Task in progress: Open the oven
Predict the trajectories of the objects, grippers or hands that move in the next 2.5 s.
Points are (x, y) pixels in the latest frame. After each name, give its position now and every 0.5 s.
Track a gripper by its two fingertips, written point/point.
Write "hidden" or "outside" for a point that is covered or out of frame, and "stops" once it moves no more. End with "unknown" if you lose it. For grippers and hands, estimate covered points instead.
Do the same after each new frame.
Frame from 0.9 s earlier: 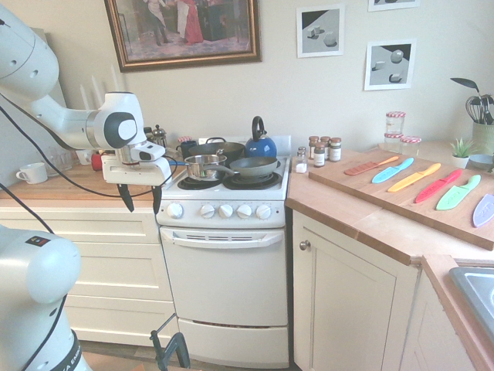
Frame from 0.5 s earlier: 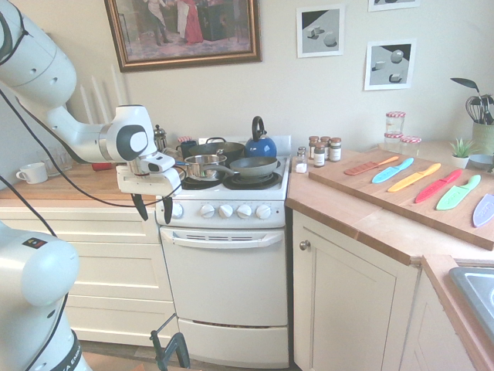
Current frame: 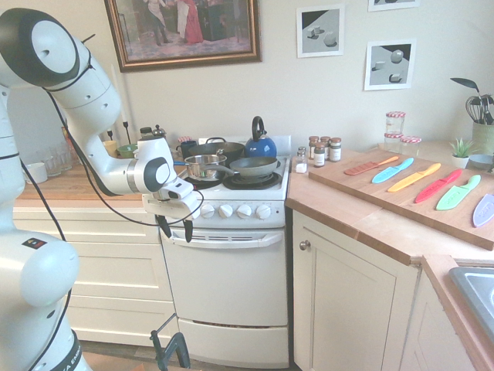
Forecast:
white oven door: (226, 276) (226, 276) (226, 276) (225, 279) (223, 287) (221, 293)
robot gripper: (169, 237)/(188, 242) (185, 235)/(204, 239) (192, 238)/(212, 241) (197, 250)/(217, 251) (201, 273)/(224, 274) (205, 292)/(229, 293)

